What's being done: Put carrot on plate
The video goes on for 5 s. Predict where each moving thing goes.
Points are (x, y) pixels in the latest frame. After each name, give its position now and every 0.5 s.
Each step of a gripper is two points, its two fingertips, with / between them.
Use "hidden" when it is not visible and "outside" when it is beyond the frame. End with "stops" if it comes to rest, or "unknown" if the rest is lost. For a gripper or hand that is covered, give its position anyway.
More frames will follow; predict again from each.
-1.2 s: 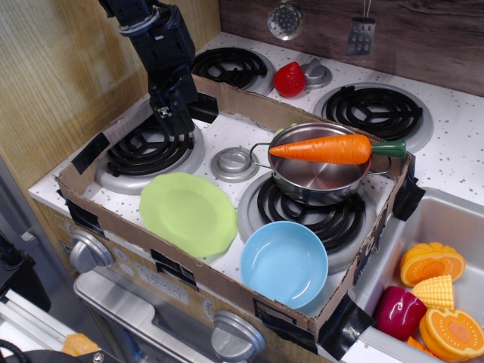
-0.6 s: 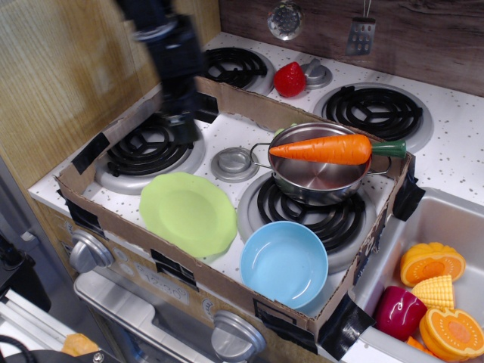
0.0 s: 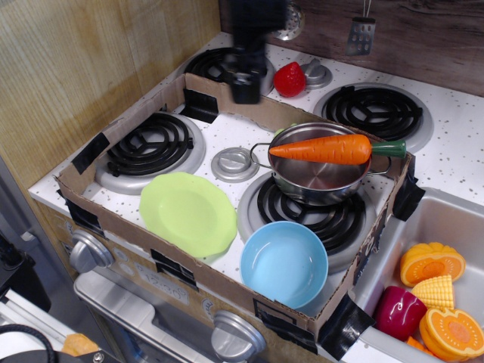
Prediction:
orange toy carrot: (337, 150) (337, 150) (337, 150) (337, 150) (340, 152) (335, 144) (308, 138) (259, 147) (216, 160) (206, 188) (219, 217)
black robot gripper: (246, 102)/(250, 89) (287, 138)/(292, 114) (310, 160)/(315, 133) (314, 173)/(320, 145) (316, 169)/(321, 151) (312, 155)/(315, 142) (285, 149)/(290, 136) (235, 161)/(240, 148) (191, 175)/(197, 163) (181, 203)/(188, 189) (184, 225)/(191, 205)

